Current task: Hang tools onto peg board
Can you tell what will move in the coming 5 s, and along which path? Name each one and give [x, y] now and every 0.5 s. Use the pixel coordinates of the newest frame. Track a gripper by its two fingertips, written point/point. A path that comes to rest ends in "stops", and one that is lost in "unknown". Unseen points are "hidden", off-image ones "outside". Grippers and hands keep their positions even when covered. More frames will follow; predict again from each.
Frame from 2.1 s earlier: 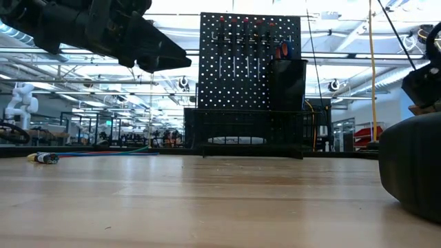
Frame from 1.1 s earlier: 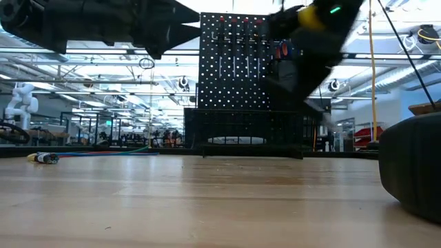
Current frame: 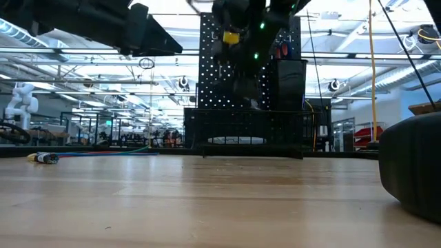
gray utility knife: [238, 96] [234, 118] [232, 133] [233, 137] [234, 141] stops
masking tape roll: hidden hidden hidden hidden hidden hidden hidden hidden hidden [288, 0] [264, 1]
robot's left gripper: [175, 50]/[182, 48] [175, 53]/[182, 52] [175, 53]/[182, 52] [176, 54]/[182, 53] [183, 49]/[184, 44] [183, 49]/[184, 44] [183, 54]/[184, 49] [183, 55]/[184, 51] [184, 53]/[184, 47] outside outside
robot's right gripper: [233, 100]/[233, 93] [236, 120]/[235, 110] [235, 119]/[234, 99] [232, 89]/[235, 69] [299, 79]/[301, 91] [437, 91]/[420, 86] outside outside outside outside outside

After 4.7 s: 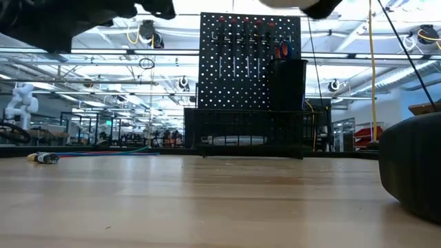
masking tape roll: [288, 0] [248, 1] [227, 0] [223, 8] [224, 29] [224, 50] [224, 59] [230, 68] [278, 61] [286, 85] [281, 103]
robot's left gripper: outside outside outside outside [205, 34]/[200, 30] [204, 52]/[201, 49] [208, 60]/[207, 57] [209, 65]/[208, 59] [201, 77]/[201, 75] stops
robot's right gripper: outside outside outside outside outside/[230, 18] [234, 19]/[228, 36] [232, 43]/[231, 53] [235, 52]/[235, 55] [278, 48]/[278, 47] [284, 74]/[284, 73] [285, 82]/[285, 81]

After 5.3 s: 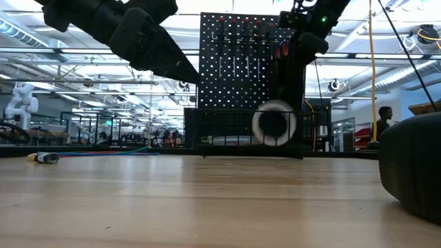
masking tape roll: [274, 123] [247, 134] [254, 136] [256, 136] [256, 136] [256, 136] hidden [256, 136] stops
yellow and black tape measure: [427, 167] [427, 167] [427, 167] [427, 167] [427, 167] [427, 167] [362, 163] [302, 160] [302, 160] [296, 159] [197, 152]
robot's left gripper: [200, 79]/[199, 78] [200, 80]/[199, 79] [199, 81]/[197, 80] [204, 70]/[196, 65] [231, 54]/[217, 48] [259, 78]/[241, 69] [271, 122]/[254, 120] [242, 143]/[238, 150] [227, 95]/[217, 91] [227, 92]/[215, 87] [204, 112]/[203, 118]
robot's right gripper: [285, 82]/[284, 80] [284, 82]/[284, 80] [284, 75]/[283, 79] [324, 84]/[321, 98] outside/[406, 38] outside outside [282, 161]/[282, 161] [409, 173]/[409, 173] [375, 190]/[375, 190] [237, 158]/[237, 158]

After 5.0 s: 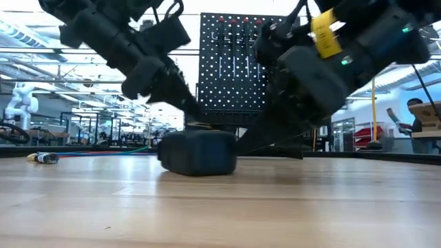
yellow and black tape measure: [197, 152] [195, 152] [194, 152] [196, 152] [169, 150] [162, 150] [160, 150] [159, 150] [164, 150] [168, 151] [172, 151]
robot's left gripper: [204, 112]/[203, 118] [197, 99]/[187, 88] [194, 101]/[194, 91] [177, 140]/[173, 142] [190, 125]/[192, 129] [175, 82]/[175, 84] [127, 134]/[125, 135] [141, 149]/[140, 150] [131, 143]/[126, 141] [127, 146]/[122, 145] [140, 167]/[136, 167]
robot's right gripper: [237, 158]/[237, 158] [233, 161]/[233, 161] [240, 168]/[240, 168] [229, 159]/[229, 159] [231, 168]/[231, 168] [230, 167]/[230, 167] [194, 158]/[194, 158] [184, 174]/[184, 174] [224, 147]/[224, 147] [225, 128]/[225, 128] [191, 179]/[191, 179]

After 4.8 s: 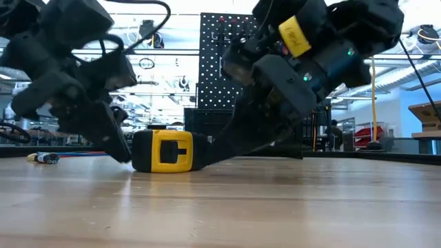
yellow and black tape measure: [170, 151] [174, 150] [179, 148] [182, 147] [180, 151] [178, 150] [176, 149] [174, 144] [171, 139] [170, 136] [171, 134]
robot's left gripper: [132, 156]/[127, 156] [143, 167]/[139, 168] [143, 165]/[138, 166] [149, 125]/[144, 123] [142, 136]/[138, 136] [151, 144]/[147, 146] [158, 153]/[153, 154] [159, 148]/[155, 148] [155, 144]/[150, 143] [149, 127]/[144, 126] [149, 127]/[145, 125]
robot's right gripper: [204, 166]/[204, 166] [170, 180]/[170, 180] [168, 167]/[168, 167] [180, 115]/[180, 115] [199, 132]/[199, 132] [199, 179]/[199, 179] [186, 169]/[186, 169] [183, 160]/[183, 160] [181, 141]/[181, 141] [182, 136]/[182, 136] [186, 125]/[186, 125]

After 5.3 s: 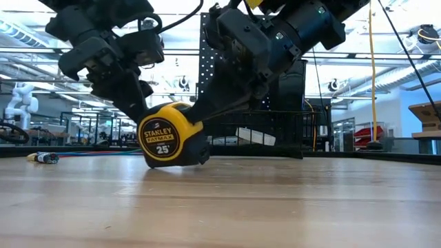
yellow and black tape measure: [172, 135] [173, 138] [173, 139] [173, 139] [173, 139] [174, 139] [174, 139] [174, 139] [185, 110] [201, 105] [216, 100]
robot's left gripper: [151, 127]/[147, 125] [157, 128]/[153, 127] [156, 94]/[153, 93] [183, 88]/[168, 84] [190, 105]/[172, 102] [190, 121]/[173, 118] [194, 120]/[177, 117] [190, 124]/[175, 123] [192, 103]/[181, 101] [220, 68]/[221, 66] [222, 83]/[224, 83]
robot's right gripper: [188, 127]/[188, 127] [196, 136]/[196, 136] [199, 138]/[199, 138] [234, 121]/[234, 121] [237, 122]/[237, 122] [237, 123]/[237, 123] [239, 125]/[239, 125] [239, 125]/[239, 125] [265, 121]/[265, 121] [281, 96]/[281, 96] [282, 98]/[282, 98]

